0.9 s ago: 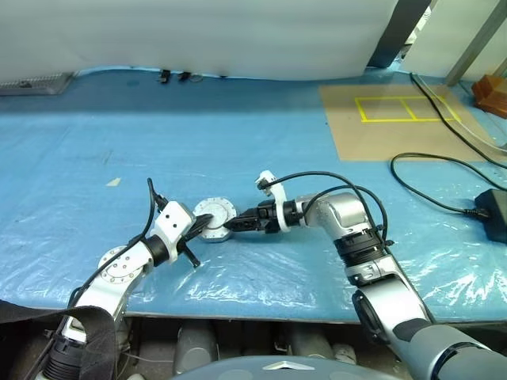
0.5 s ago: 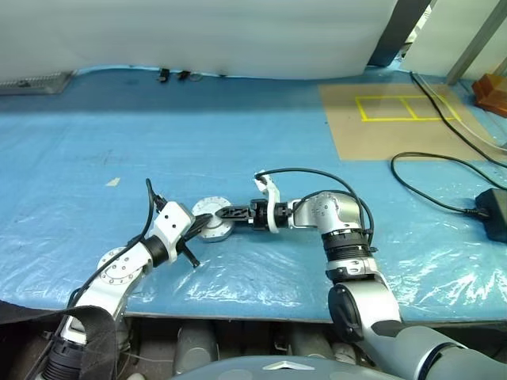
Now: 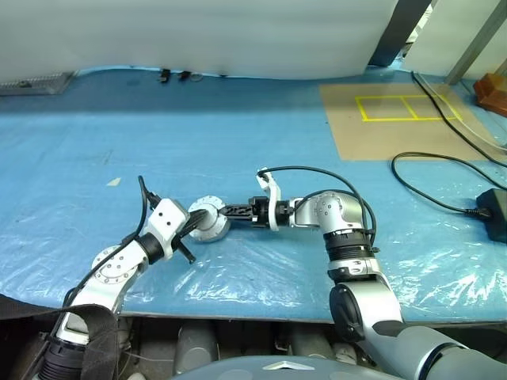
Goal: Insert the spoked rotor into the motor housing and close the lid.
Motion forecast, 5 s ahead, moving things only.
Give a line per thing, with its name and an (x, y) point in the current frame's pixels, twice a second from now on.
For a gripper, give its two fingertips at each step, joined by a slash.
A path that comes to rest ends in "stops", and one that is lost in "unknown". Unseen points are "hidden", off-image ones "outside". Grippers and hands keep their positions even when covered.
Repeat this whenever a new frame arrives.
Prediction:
round silver motor housing: (209, 218) (201, 210) (197, 174) (183, 170) (175, 170) (169, 166) (132, 157) (95, 171) (85, 181) stops
left gripper: (208, 211)/(193, 262) (184, 192)/(189, 234) (182, 179)/(183, 199) (179, 164)/(180, 183) (175, 157)/(177, 176) (164, 154)/(167, 172) (122, 147)/(127, 164) (86, 161)/(94, 177) (68, 169)/(78, 190) (79, 166)/(73, 189) (143, 176)/(177, 187)
right gripper: (218, 211)/(221, 215) (212, 201)/(215, 207) (210, 169)/(212, 176) (199, 164)/(201, 171) (193, 165)/(195, 171) (193, 162)/(196, 169) (196, 154)/(204, 165) (178, 156)/(186, 165) (171, 159)/(179, 167) (186, 180)/(196, 181) (222, 203)/(234, 180)

